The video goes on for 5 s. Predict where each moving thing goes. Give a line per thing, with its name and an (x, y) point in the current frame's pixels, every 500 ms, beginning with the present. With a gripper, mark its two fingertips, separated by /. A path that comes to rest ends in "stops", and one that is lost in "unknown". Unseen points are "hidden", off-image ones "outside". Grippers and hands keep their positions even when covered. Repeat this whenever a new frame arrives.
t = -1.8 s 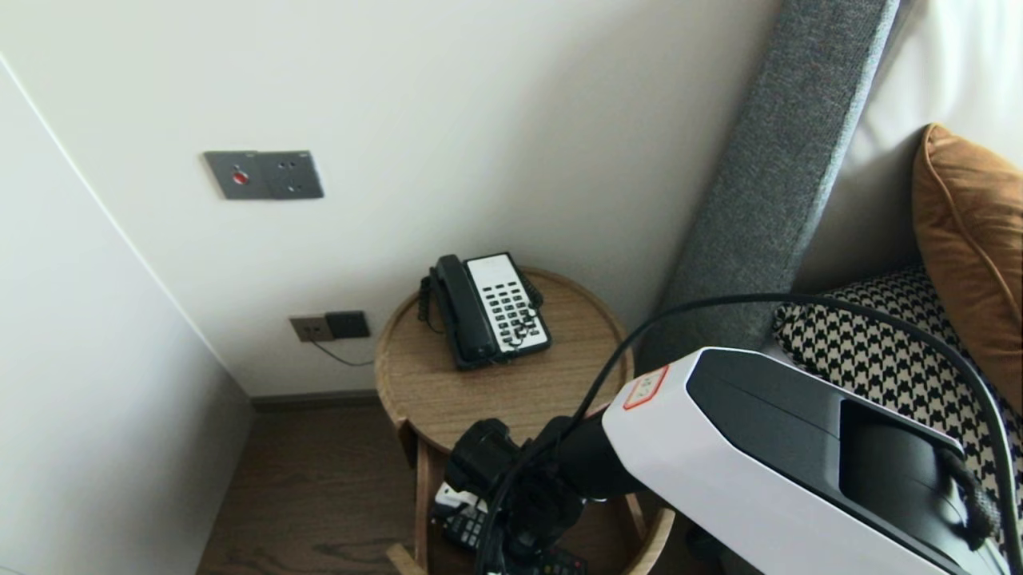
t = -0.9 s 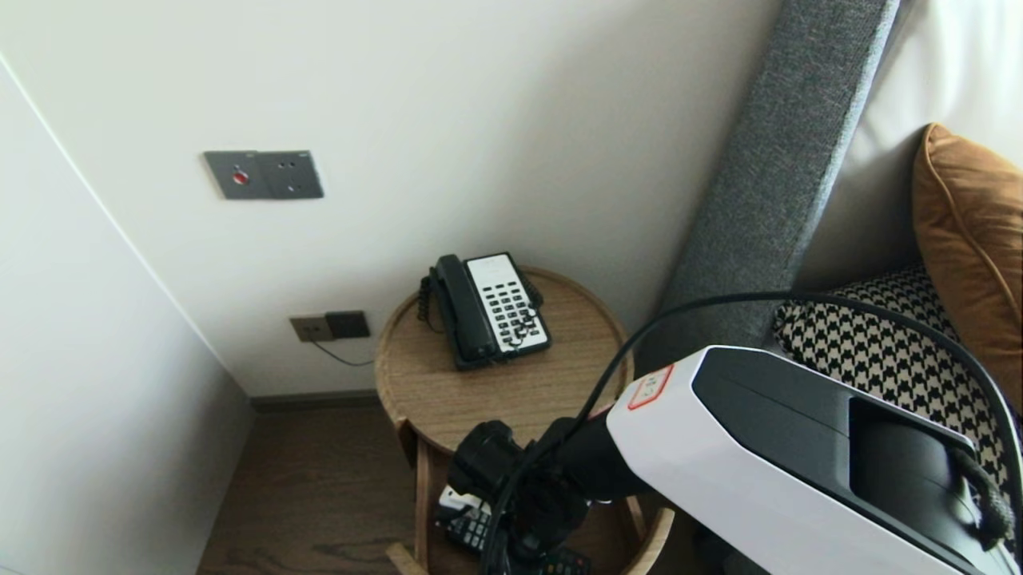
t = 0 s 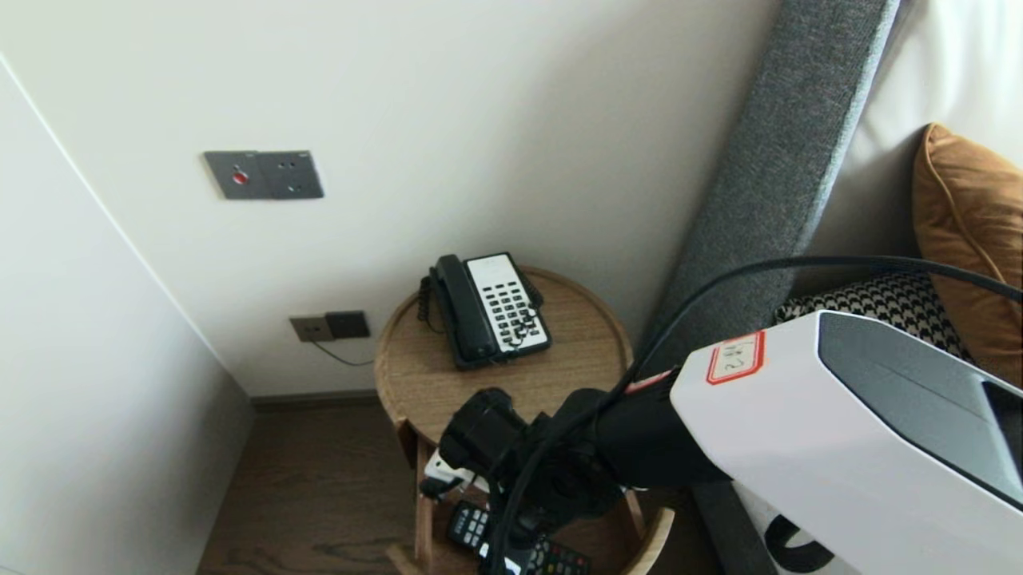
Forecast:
robot's right gripper: (489, 563)/(523, 481) (478, 529)/(519, 445) (492, 490)/(541, 417) (564, 454)/(568, 450) (598, 474)/(600, 472) (650, 529)/(653, 527) outside outside outside outside outside

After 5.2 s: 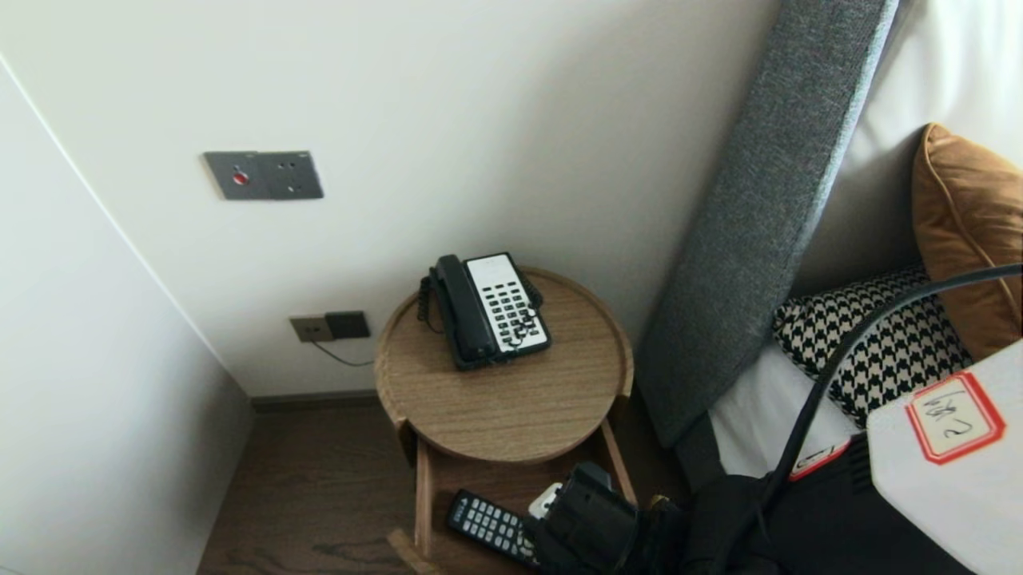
black remote control: (518, 535) (514, 507) (511, 487) (508, 468) hidden hidden hidden hidden hidden hidden hidden
curved wooden drawer: (523, 517) (518, 489) (514, 467) (511, 448) (509, 433) stops
robot's right gripper: outside (566, 563)/(568, 561) (549, 536)/(551, 534) (533, 509)/(535, 507) (525, 493)/(527, 492) (518, 475)/(520, 474) (525, 480)/(527, 479) (549, 472)/(551, 471) (601, 427)/(604, 426) (724, 395)/(727, 395) (913, 452)/(917, 452)

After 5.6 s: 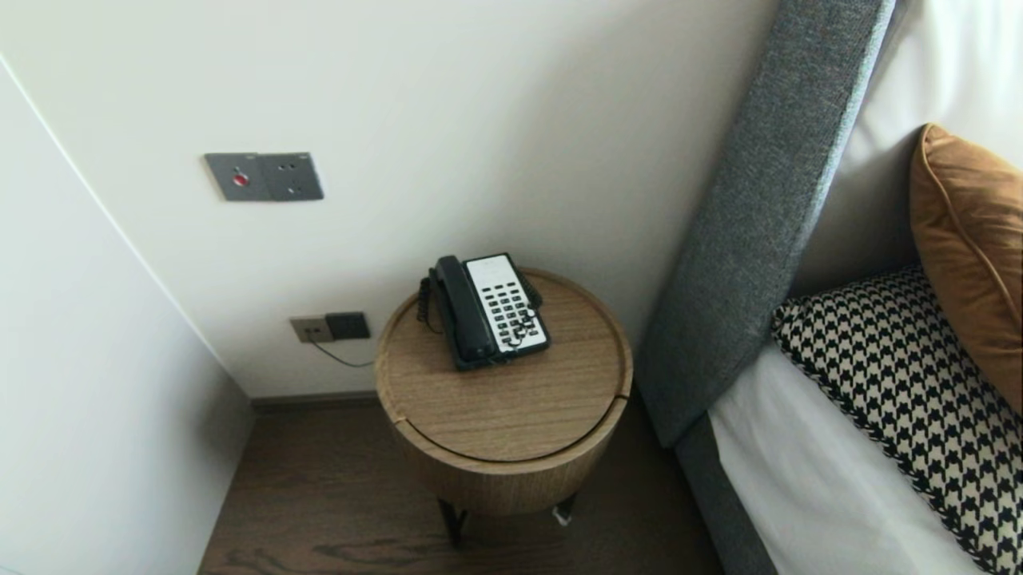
robot's left gripper: outside outside outside outside outside outside outside outside outside outside (72, 381)/(74, 381)

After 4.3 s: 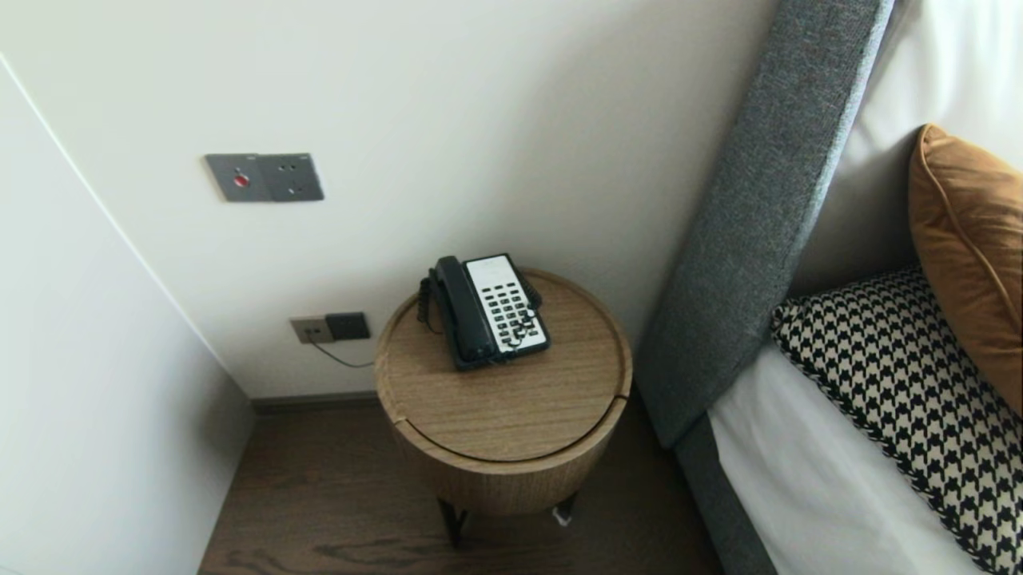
robot's left gripper: outside (24, 408)/(27, 408) (167, 380)/(168, 380) (266, 404)/(267, 404) (324, 433)/(326, 434) (376, 434)/(377, 434) (411, 432)/(413, 432) (450, 437)/(451, 437) (468, 450)/(470, 450) (476, 460)/(478, 460) (481, 471)/(482, 472)

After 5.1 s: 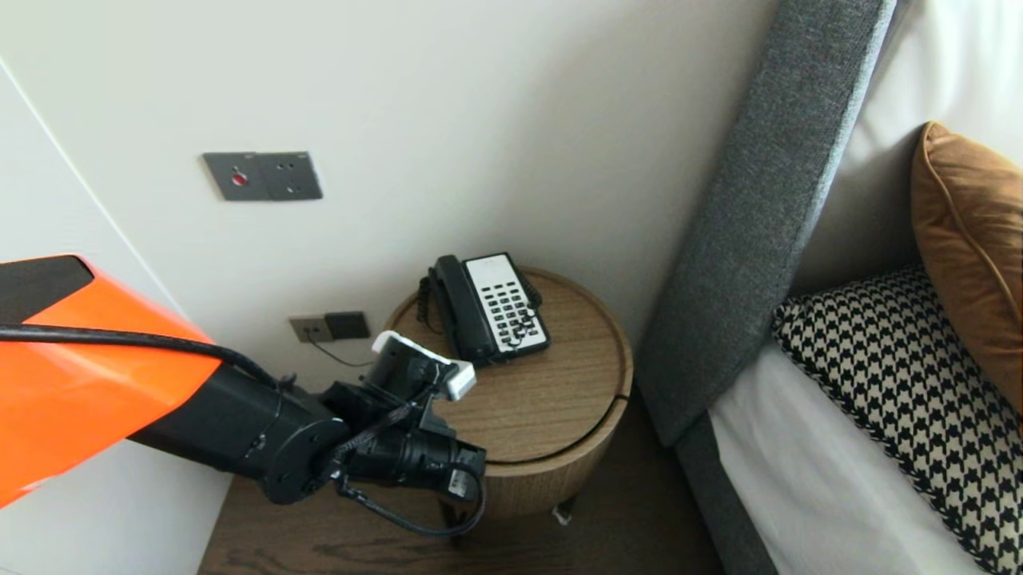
black remote control: hidden hidden hidden (505, 476) (509, 495) (515, 521) (520, 552) (522, 570) stops
curved wooden drawer: (508, 426) (508, 426) (510, 440) (513, 454) (515, 477) (519, 502) (524, 528) (527, 545) stops
robot's left gripper: (481, 472)/(482, 473) (486, 463)/(488, 463) (489, 461)/(490, 461) (485, 488)/(486, 488) (492, 525)/(493, 525) (505, 562)/(506, 563) outside outside outside outside outside

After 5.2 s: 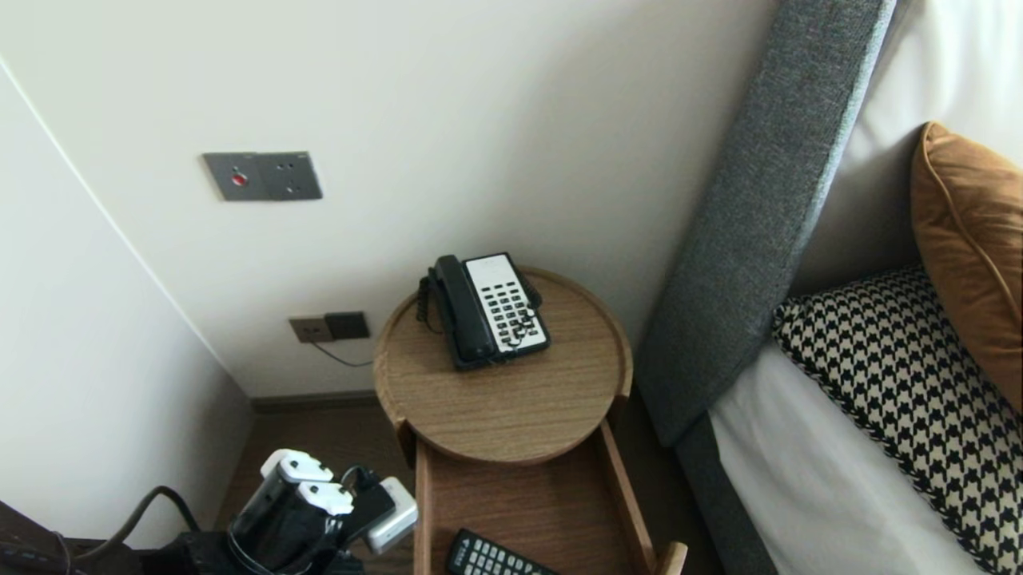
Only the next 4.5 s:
robot's left gripper: outside outside (396, 568)/outside (389, 510)/(429, 569) (427, 495)/(466, 572) (467, 495)/outside (488, 515)/outside (495, 526)/outside (493, 526)/outside (493, 519)/outside

